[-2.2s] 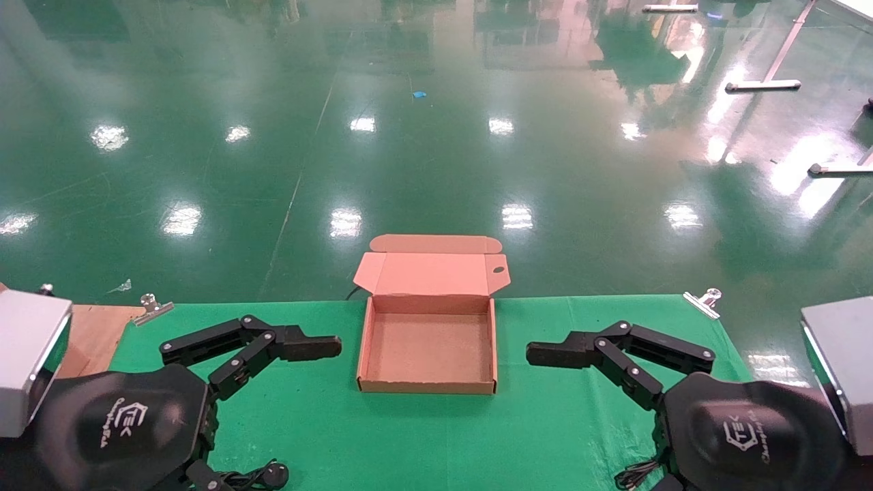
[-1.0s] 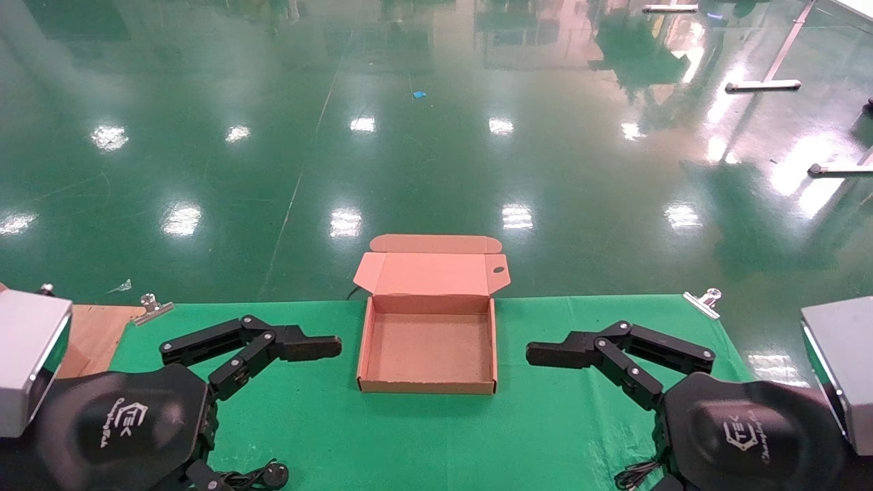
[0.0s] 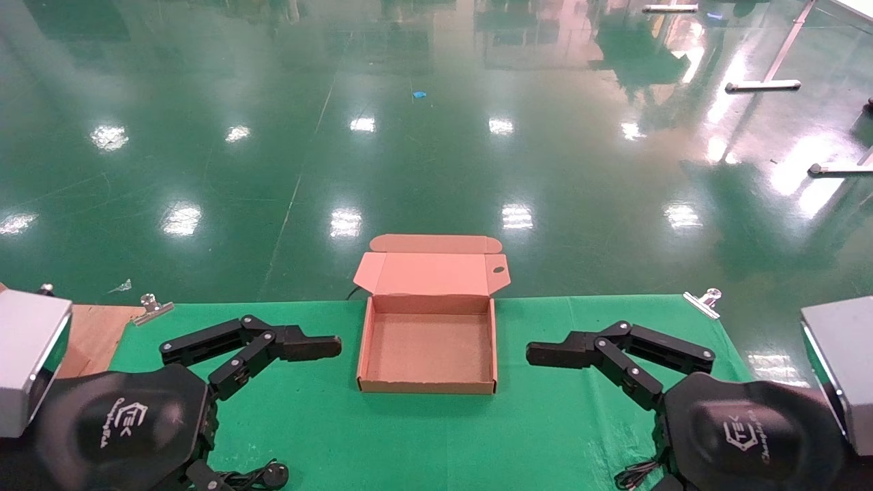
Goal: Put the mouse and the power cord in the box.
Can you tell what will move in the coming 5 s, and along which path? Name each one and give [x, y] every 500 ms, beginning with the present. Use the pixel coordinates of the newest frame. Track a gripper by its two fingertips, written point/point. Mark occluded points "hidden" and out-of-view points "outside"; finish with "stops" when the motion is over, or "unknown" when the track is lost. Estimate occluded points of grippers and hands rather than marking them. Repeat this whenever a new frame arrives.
robot's left gripper: [324, 486]/[327, 362] [324, 486]/[327, 362] [324, 486]/[327, 362] outside/[335, 369] [320, 482]/[330, 397] outside/[255, 427] [216, 485]/[236, 427] outside/[231, 440] outside/[225, 445] outside/[219, 458] outside/[219, 474]
robot's right gripper: outside/[536, 390] outside/[536, 390] outside/[536, 390] outside/[532, 396] outside/[542, 435] outside/[600, 433] outside/[614, 448] outside/[615, 459] outside/[619, 458] outside/[620, 467] outside/[625, 478]

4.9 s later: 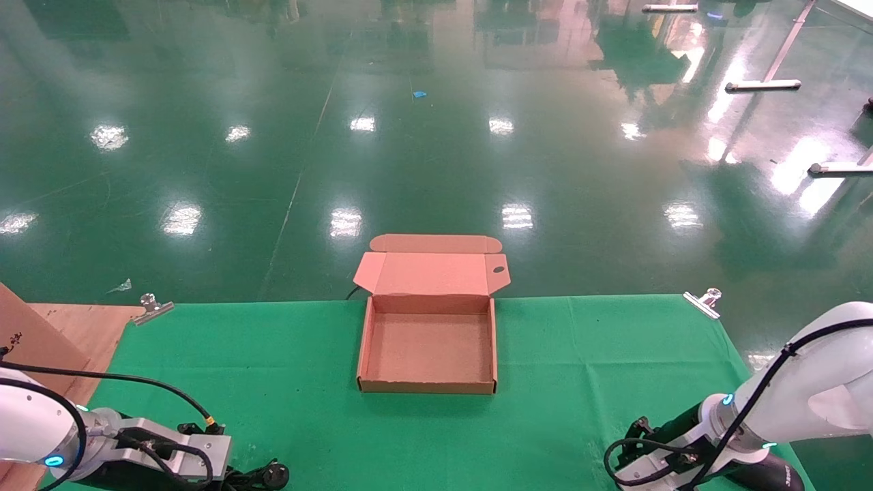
black bundled power cord: [226, 480] [226, 462] [289, 328] [346, 228] [386, 265] [425, 302] [447, 330] [441, 344] [436, 357] stops
black wired mouse: [761, 472] [742, 458] [620, 357] [523, 276] [526, 272] [529, 268] [531, 266] hidden hidden hidden [458, 331]
robot's left gripper: outside/[220, 472] [219, 468]/[224, 452] [261, 342]/[266, 327] [328, 244]/[331, 230] [368, 255]/[372, 242] [418, 299]/[423, 288] [427, 331]/[432, 318] [426, 324]/[432, 303] [384, 305]/[383, 267] [344, 310]/[340, 262] [343, 310]/[338, 260]
robot's right gripper: outside/[625, 478] [623, 447]/[617, 438] [556, 323]/[552, 317] [478, 239]/[474, 232] [468, 216]/[465, 209] [490, 232]/[487, 225] [496, 249]/[492, 242] [480, 255]/[477, 248] [435, 263]/[431, 257] [416, 298]/[413, 293] [418, 307]/[412, 297]

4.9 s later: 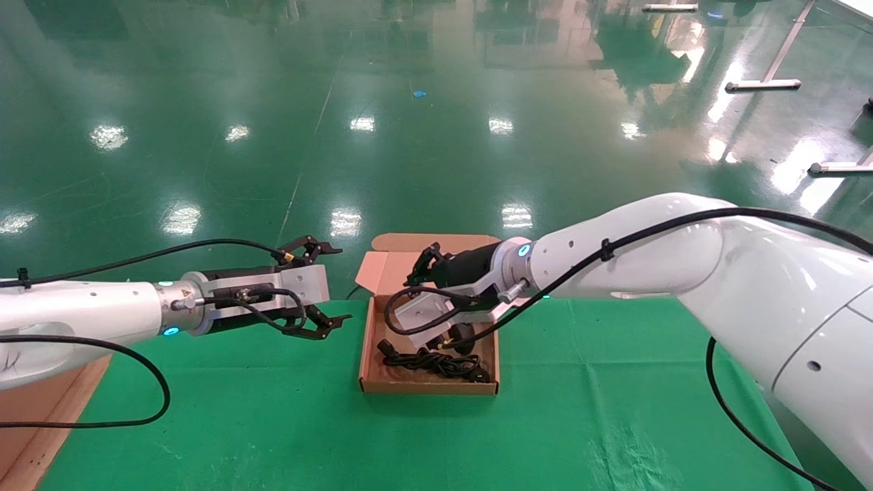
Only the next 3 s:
black wired mouse: [460, 331] [447, 330] [438, 332] stops
robot's left gripper: [342, 310]/[338, 260] [349, 311]/[343, 261] [373, 312]/[357, 259] [379, 317]/[357, 257] [363, 355]/[344, 278] [329, 471]/[329, 352] outside/[327, 377]
robot's right gripper: [418, 306]/[413, 298] [421, 318]/[409, 297] [410, 374]/[402, 324] [410, 406]/[417, 336] [446, 429]/[460, 344] outside/[526, 380] outside/[545, 399]

